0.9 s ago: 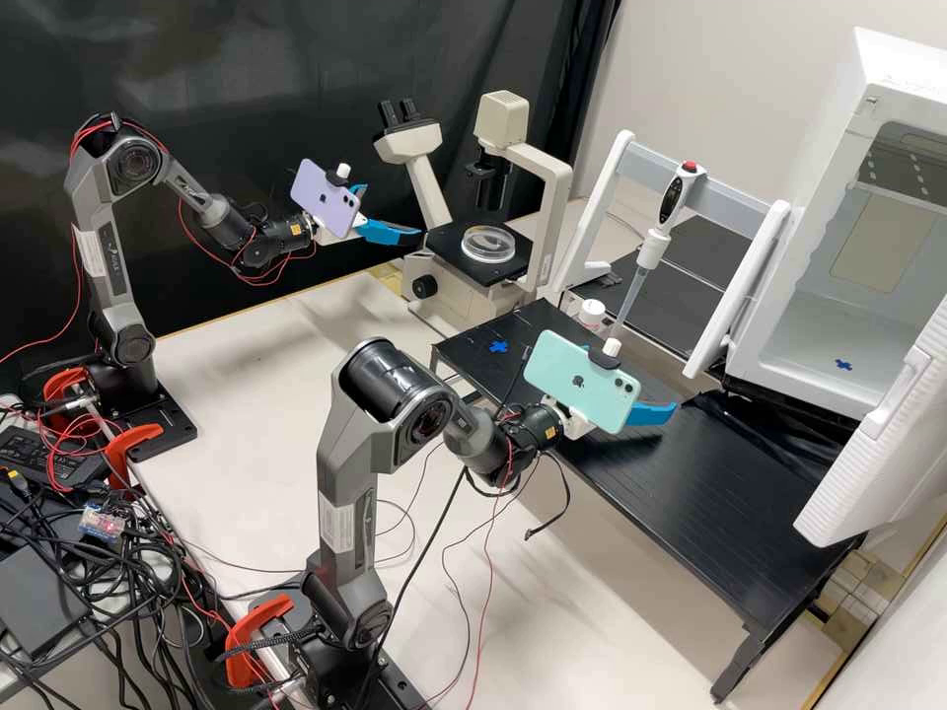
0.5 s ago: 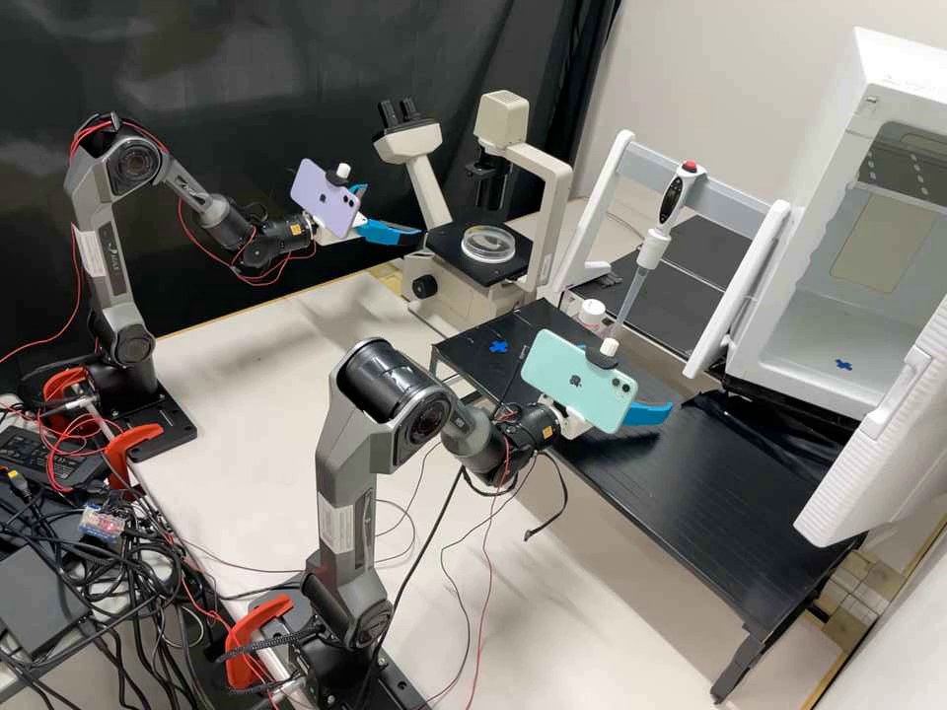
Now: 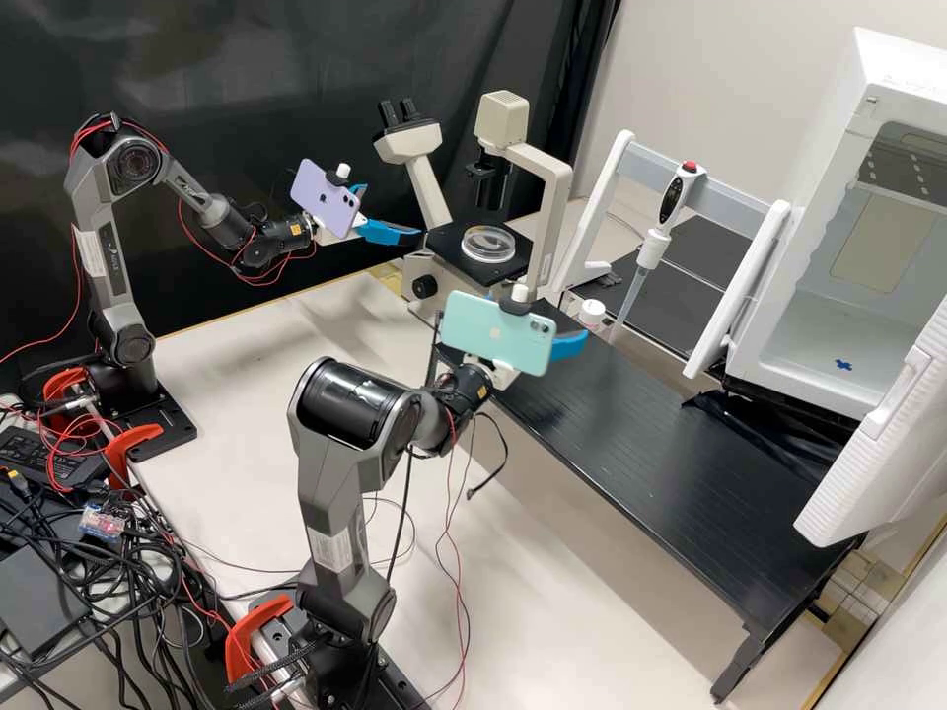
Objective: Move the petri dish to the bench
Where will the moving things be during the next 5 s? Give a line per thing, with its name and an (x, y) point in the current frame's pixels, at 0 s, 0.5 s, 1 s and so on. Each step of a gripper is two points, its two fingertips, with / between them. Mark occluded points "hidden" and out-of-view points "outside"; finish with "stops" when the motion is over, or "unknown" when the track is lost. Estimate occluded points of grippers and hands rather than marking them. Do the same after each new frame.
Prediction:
clear petri dish: (488, 244) (488, 244) (488, 244) (488, 244) (488, 244) (489, 244) (492, 245) (495, 248) (498, 255) (500, 265) (505, 300)
robot's right gripper: (587, 337)/(503, 302) (525, 255)/(439, 240) (503, 235)/(423, 225) (531, 244)/(456, 222) (531, 254)/(458, 232) (518, 257)/(472, 242) (517, 265)/(471, 250) (517, 269)/(471, 253) (522, 272)/(475, 256) (526, 269)/(477, 253) (534, 308)/(483, 291)

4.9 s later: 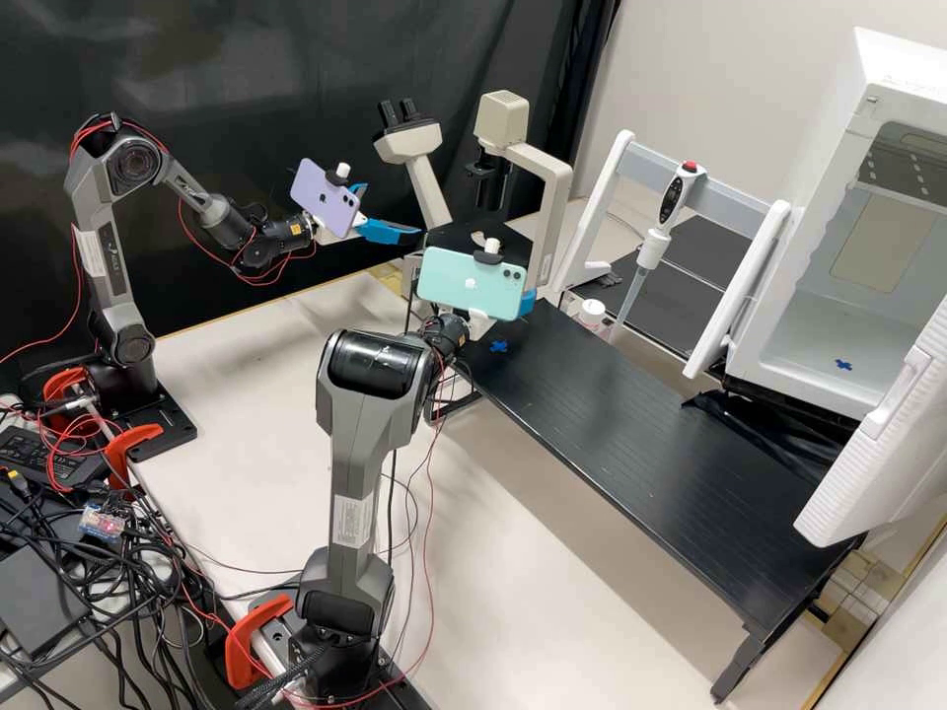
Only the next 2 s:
clear petri dish: (503, 291) (512, 333) (508, 337) stops
robot's right gripper: (530, 293)/(479, 277) (542, 338)/(491, 320) (552, 352)/(471, 323) (547, 352)/(465, 323) (551, 335)/(464, 303)

